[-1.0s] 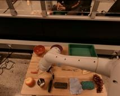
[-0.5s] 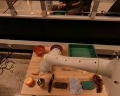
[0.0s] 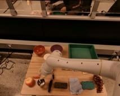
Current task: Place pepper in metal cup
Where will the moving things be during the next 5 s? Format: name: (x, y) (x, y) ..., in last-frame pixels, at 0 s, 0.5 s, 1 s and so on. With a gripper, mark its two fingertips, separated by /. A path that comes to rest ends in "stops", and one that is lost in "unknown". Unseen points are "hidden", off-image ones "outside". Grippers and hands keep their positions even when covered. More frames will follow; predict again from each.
small red pepper: (37, 77) (35, 81) (35, 83) (35, 83) (33, 83) (30, 83) (28, 84) (31, 84) (33, 84) stops
robot's right gripper: (39, 76)/(39, 75) (38, 81)/(38, 79) (38, 82)/(37, 80) (38, 82)/(37, 80) (33, 87)/(33, 86) (31, 85)/(30, 84) (31, 83)/(30, 81) (35, 83)/(34, 82) (36, 83)/(35, 81) (37, 83)/(36, 82) (37, 83)/(36, 82)

